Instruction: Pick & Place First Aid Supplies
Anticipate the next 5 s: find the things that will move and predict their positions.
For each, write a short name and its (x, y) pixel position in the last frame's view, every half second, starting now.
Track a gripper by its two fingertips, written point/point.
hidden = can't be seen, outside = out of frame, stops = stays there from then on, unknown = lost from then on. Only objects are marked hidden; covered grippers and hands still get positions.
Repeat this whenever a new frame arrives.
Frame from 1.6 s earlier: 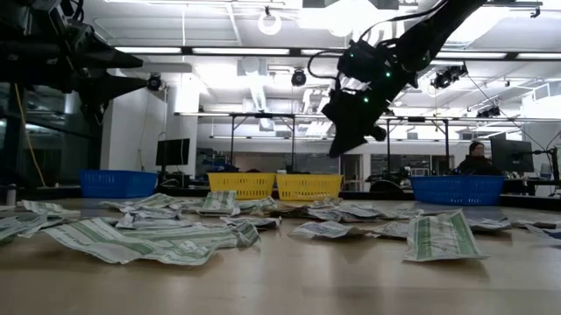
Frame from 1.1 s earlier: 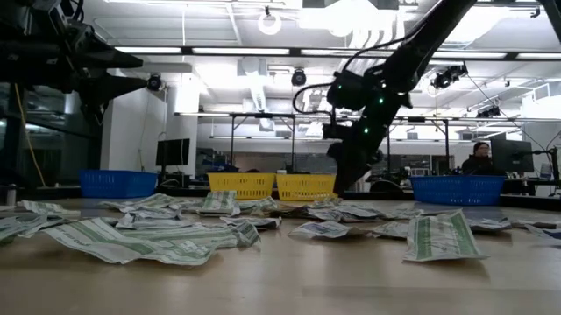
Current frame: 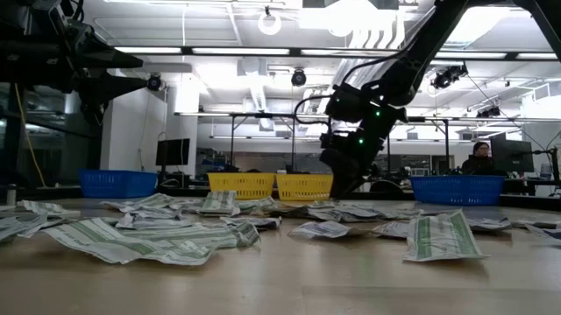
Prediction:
beige wrapped bandage strip: (325, 203) (323, 189) (321, 174) (319, 165) hidden hidden hidden hidden hidden hidden hidden
robot's right gripper: (332, 205)/(334, 205) (321, 182)/(321, 182) (317, 127)/(317, 127) (317, 153)/(317, 153) (310, 160)/(310, 152) (312, 163)/(317, 154) (290, 190)/(294, 182) (283, 207)/(287, 195) (288, 210)/(291, 198) (293, 219)/(294, 213) (294, 223)/(294, 223)

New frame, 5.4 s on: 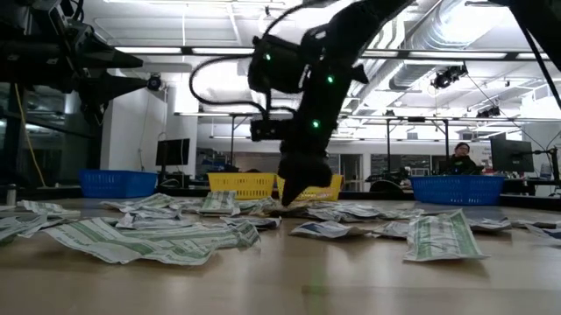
beige wrapped bandage strip: (300, 206) (297, 186) (296, 182) (304, 179) (308, 179) (312, 181) hidden hidden hidden hidden hidden
robot's right gripper: (285, 202)/(285, 202) (276, 186)/(276, 186) (285, 171)/(285, 171) (295, 167)/(295, 167) (295, 169)/(295, 169) (300, 178)/(300, 178) (301, 178)/(301, 177) (305, 157)/(306, 152) (343, 146)/(343, 144) (341, 155)/(340, 153) (362, 179)/(360, 176)

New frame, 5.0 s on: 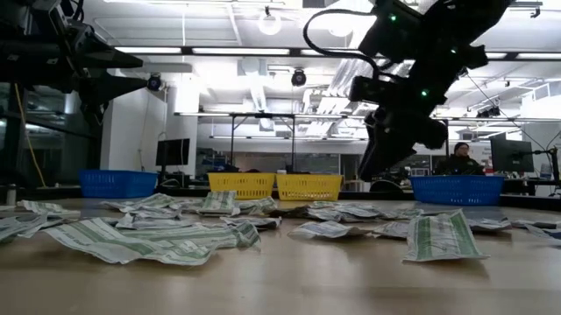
small white sachet: (362, 207) (362, 207) (362, 207) (362, 207) (365, 205) (381, 193) (402, 167) hidden hidden hidden hidden
robot's right gripper: (362, 179)/(360, 176) (359, 195)/(355, 189) (365, 208)/(359, 202) (371, 219)/(366, 216) (373, 218)/(373, 218) (382, 186)/(382, 186) (415, 164)/(415, 164) (444, 165)/(445, 164) (471, 179)/(473, 177) (460, 182)/(471, 176) (467, 161)/(478, 156)

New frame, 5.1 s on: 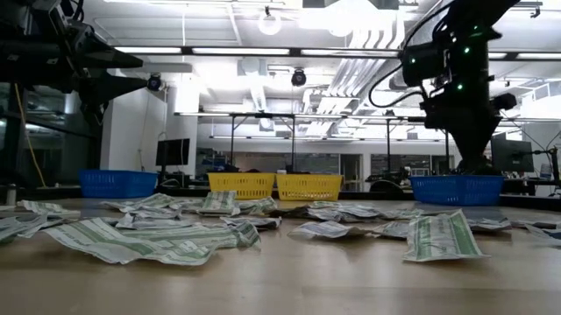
small white sachet: hidden hidden hidden hidden hidden hidden hidden hidden hidden (511, 179) (494, 176)
robot's right gripper: (471, 160)/(481, 155) (505, 154)/(512, 153) outside outside outside outside outside outside outside (510, 176)/(510, 176) (457, 153)/(457, 153)

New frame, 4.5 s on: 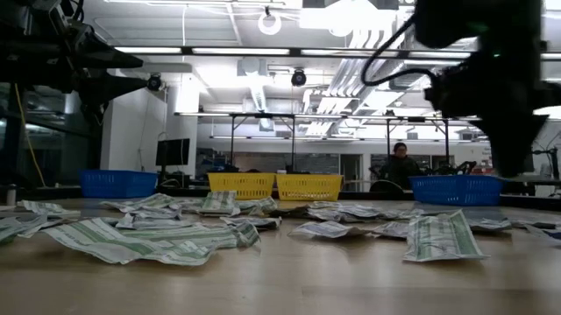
small white sachet: (511, 179) (494, 176) (477, 174) (459, 171) hidden hidden hidden hidden hidden hidden hidden
small square wipe packet: (529, 224) (529, 224) (529, 224) (529, 224) (529, 224) (529, 224) (529, 224) (529, 224) (525, 223) (518, 221) (491, 203)
robot's right gripper: (510, 176)/(510, 176) (457, 153)/(457, 153) (464, 157)/(465, 157) (463, 169)/(469, 164) (462, 169)/(469, 166) (475, 153)/(480, 154) (511, 179)/(499, 179) (537, 212)/(514, 206) (537, 237)/(511, 229) (530, 238)/(527, 237) (478, 192)/(478, 192)

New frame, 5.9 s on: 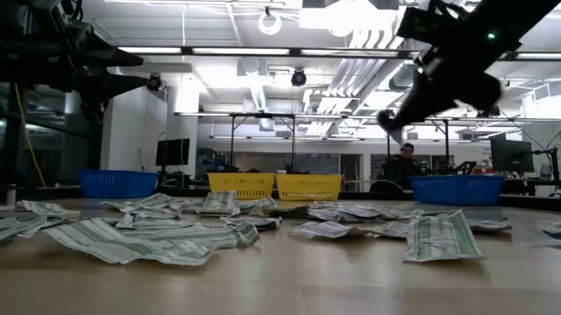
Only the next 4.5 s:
small square wipe packet: (390, 126) (347, 95) (305, 64) (262, 33) (258, 34) (257, 37) (243, 53) (211, 90) (179, 126) (152, 144)
robot's left gripper: (146, 85)/(142, 67) (149, 60)/(143, 45) (174, 46)/(172, 37) (227, 44)/(232, 42) (249, 32)/(258, 32) (254, 34)/(254, 34) (251, 40)/(251, 40) (219, 85)/(219, 85) (176, 132)/(176, 132) (154, 133)/(154, 133)
robot's right gripper: (391, 126)/(391, 126) (334, 73)/(334, 73) (283, 51)/(283, 51) (267, 37)/(267, 37) (263, 36)/(263, 36) (262, 38)/(262, 38) (262, 39)/(267, 39) (290, 59)/(309, 54) (305, 74)/(323, 65) (302, 77)/(320, 69)

